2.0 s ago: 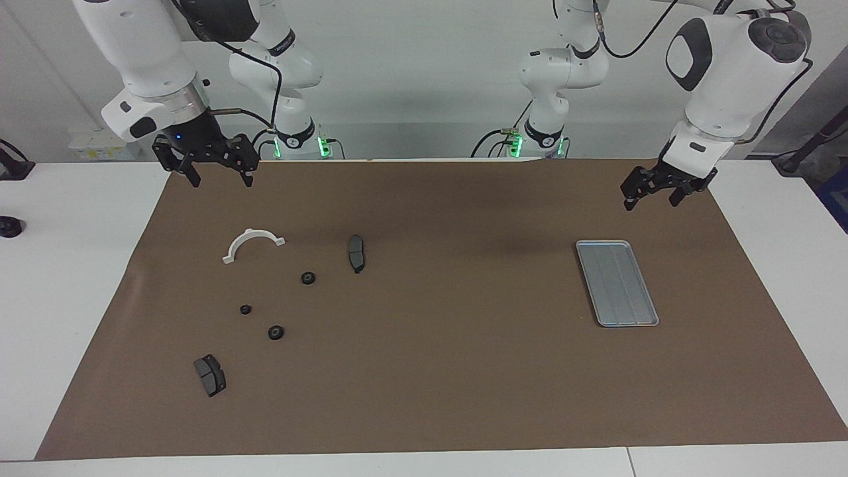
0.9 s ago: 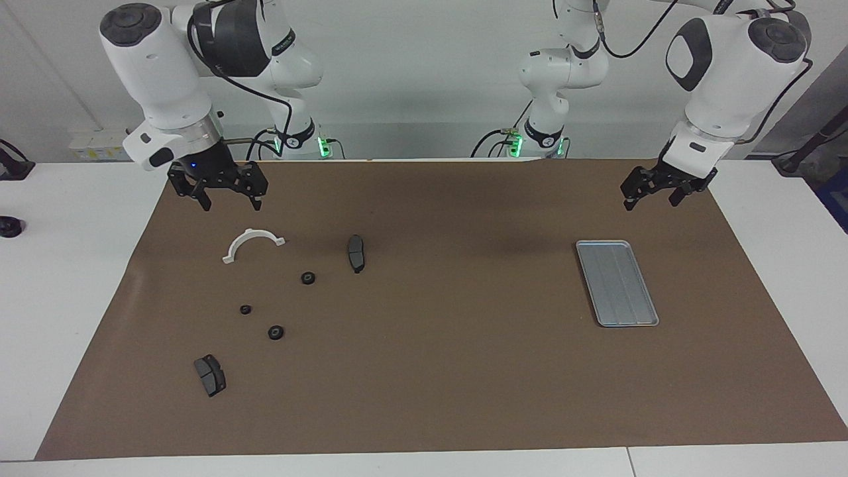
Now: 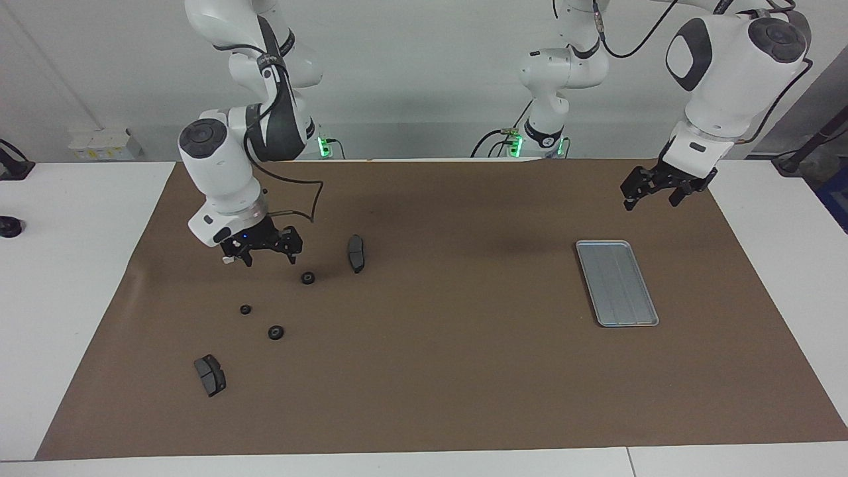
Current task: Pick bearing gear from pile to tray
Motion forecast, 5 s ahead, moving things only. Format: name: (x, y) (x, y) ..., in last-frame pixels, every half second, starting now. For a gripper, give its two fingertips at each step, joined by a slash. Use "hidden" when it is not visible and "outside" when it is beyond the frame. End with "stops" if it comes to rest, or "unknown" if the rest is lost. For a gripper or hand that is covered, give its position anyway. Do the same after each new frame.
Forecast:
black bearing gear: (307, 278) (307, 278) (307, 278) (307, 278) (307, 278) (307, 278) (308, 278) (321, 279) (383, 271) (448, 275) (464, 276)
robot's right gripper: (251, 263)/(291, 261) (275, 276)/(313, 273) (290, 276)/(325, 273) (295, 278)/(325, 276) (297, 279)/(324, 277) (298, 282)/(320, 281) (302, 283)/(316, 282) (313, 284)/(327, 283) (380, 273)/(394, 273) (442, 280)/(456, 281) (465, 277)/(479, 277)

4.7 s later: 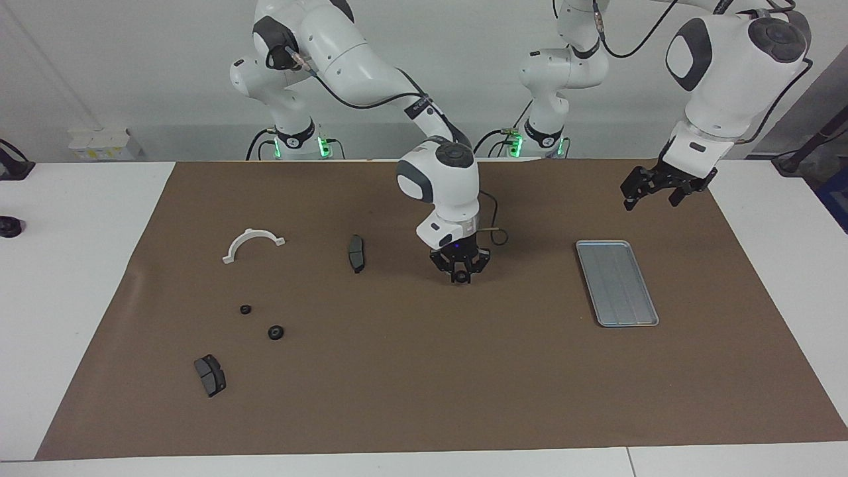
black bearing gear: (460, 277) (467, 276) (470, 276) (470, 276) (470, 276) (470, 276) (470, 276) (493, 281) (559, 288) (612, 280) (625, 272)
small black bearing gear: (245, 309) (245, 309) (245, 309) (245, 309) (245, 309) (245, 309) (245, 309) (245, 309) (245, 309) (248, 306) (290, 296)
robot's left gripper: (632, 206)/(673, 202) (628, 205)/(670, 201) (588, 213)/(628, 206) (496, 248)/(535, 241) (458, 283)/(494, 279) (454, 282)/(487, 280) (461, 280)/(478, 279) (468, 280)/(480, 278) (561, 295)/(574, 293) (626, 281)/(639, 280) (622, 274)/(636, 274)
robot's right gripper: (455, 281)/(468, 282) (466, 276)/(481, 276) (443, 280)/(479, 282) (356, 285)/(396, 288) (284, 286)/(324, 286) (236, 300)/(277, 298) (228, 306)/(265, 305) (233, 308)/(257, 307) (232, 310)/(253, 310) (237, 311)/(247, 311) (282, 297)/(292, 298)

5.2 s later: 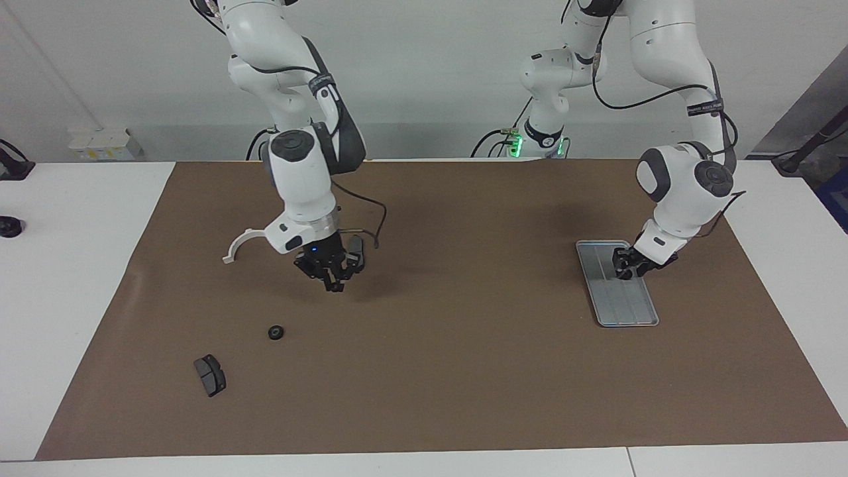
small black bearing gear: (334, 288) (416, 280) (445, 280) (460, 281) (460, 281) (460, 281) (460, 281) (475, 286) (536, 304) (607, 306) (628, 302)
black bearing gear: (276, 333) (276, 333) (276, 333) (276, 333) (276, 333) (276, 333) (276, 333) (276, 333) (276, 333) (281, 326) (348, 304)
robot's left gripper: (621, 275)/(639, 275) (581, 287)/(616, 286) (518, 285)/(551, 283) (506, 301)/(538, 298) (469, 296)/(498, 295) (449, 289)/(474, 289) (453, 287)/(468, 287) (458, 287)/(467, 286) (522, 309)/(532, 307) (614, 313)/(624, 311) (619, 306)/(634, 305)
robot's right gripper: (328, 289)/(338, 290) (412, 282)/(421, 283) (453, 282)/(462, 282) (440, 282)/(470, 284) (374, 288)/(412, 293) (296, 303)/(336, 304) (260, 328)/(301, 327) (254, 339)/(293, 338) (265, 339)/(290, 338) (269, 334)/(284, 333) (339, 312)/(353, 312)

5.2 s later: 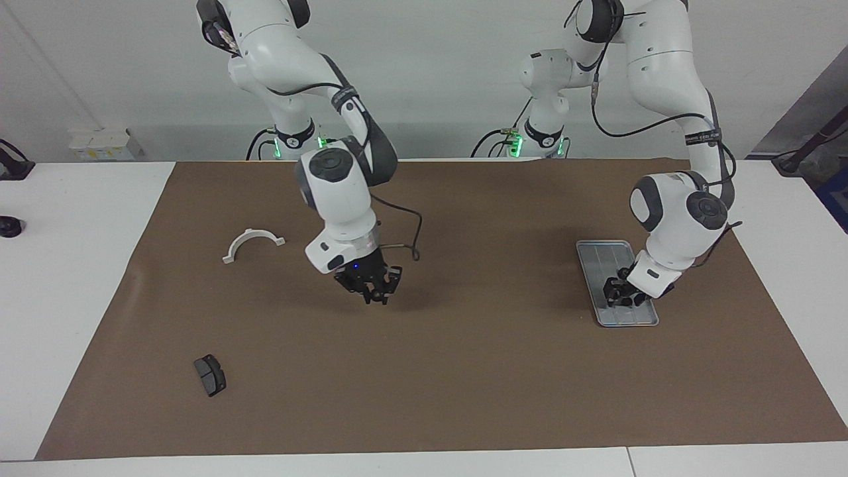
black bearing gear: (376, 295) (439, 270) (456, 270) (456, 273) (456, 273) (456, 273) (456, 273) (459, 274) (512, 289) (569, 294) (590, 281)
robot's left gripper: (612, 305)/(636, 305) (586, 307)/(624, 305) (553, 308)/(590, 304) (511, 307)/(548, 303) (454, 290)/(491, 289) (445, 279)/(472, 279) (446, 276)/(464, 277) (448, 275)/(461, 275) (490, 293)/(503, 292) (599, 299)/(612, 296) (594, 279)/(611, 277)
robot's right gripper: (369, 302)/(383, 302) (433, 276)/(446, 277) (450, 276)/(464, 277) (415, 279)/(452, 282) (329, 262)/(369, 268) (257, 218)/(302, 220) (221, 196)/(269, 197) (215, 193)/(262, 195) (210, 190)/(258, 192) (204, 182)/(251, 185) (205, 181)/(252, 184)

